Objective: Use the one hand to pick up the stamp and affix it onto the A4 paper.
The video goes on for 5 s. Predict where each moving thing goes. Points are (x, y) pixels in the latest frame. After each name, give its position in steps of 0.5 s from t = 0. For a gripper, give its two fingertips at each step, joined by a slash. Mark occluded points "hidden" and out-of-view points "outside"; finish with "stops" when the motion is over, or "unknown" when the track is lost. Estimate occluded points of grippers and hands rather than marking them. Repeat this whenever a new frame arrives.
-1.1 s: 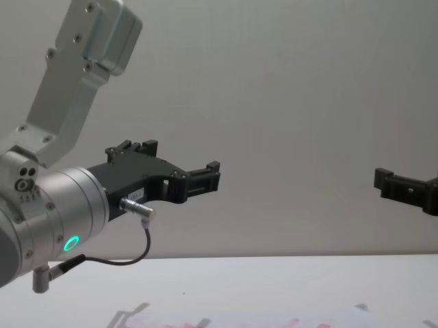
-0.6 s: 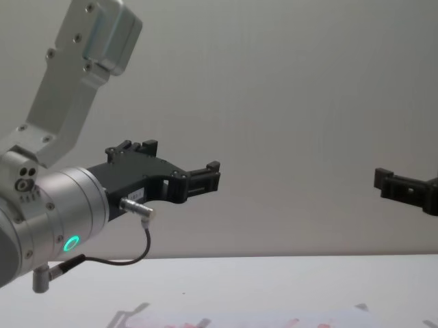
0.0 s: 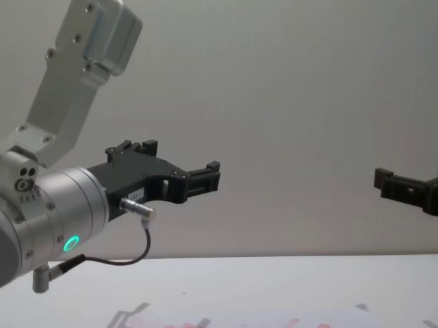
right gripper: (380, 176)/(437, 158) (386, 184)/(437, 165) outside outside outside outside outside outside outside outside outside

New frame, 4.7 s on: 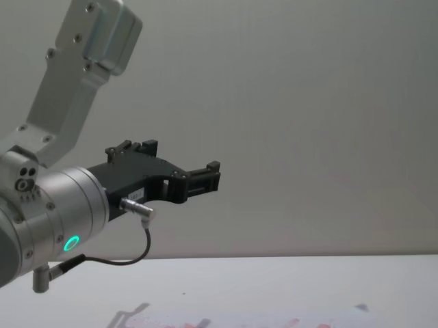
wooden stamp: hidden hidden (358, 296) (350, 327) hidden (347, 286) (375, 252) hidden hidden hidden hidden
right gripper: outside outside (351, 295)/(371, 289) (346, 327)/(365, 327) outside (340, 286)/(361, 279) (369, 251)/(390, 245) outside outside outside outside

